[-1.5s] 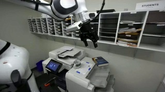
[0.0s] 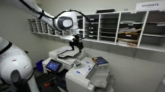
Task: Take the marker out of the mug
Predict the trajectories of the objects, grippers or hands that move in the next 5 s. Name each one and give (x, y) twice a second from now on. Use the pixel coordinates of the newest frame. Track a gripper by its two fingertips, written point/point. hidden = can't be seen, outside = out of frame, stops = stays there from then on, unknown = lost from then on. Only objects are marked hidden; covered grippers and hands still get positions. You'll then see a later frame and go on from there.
gripper: (81, 52)/(74, 50) (72, 54)/(67, 51) (73, 58)/(66, 55) (75, 59)/(68, 58) (74, 62)/(67, 61) (77, 62)/(71, 63) (76, 61)/(71, 62) (77, 62)/(73, 62) (77, 63)/(75, 63) (77, 63)/(76, 63) (77, 59)/(76, 59)

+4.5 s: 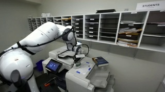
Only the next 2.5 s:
marker with red cap: (77, 63) (79, 63) (81, 63) (84, 64) (86, 68) (86, 68)
gripper: (77, 63)/(76, 63) (77, 59)/(76, 59) (81, 57)/(80, 56) (85, 64)/(84, 64) (87, 66)/(85, 65) (88, 57)/(83, 56)

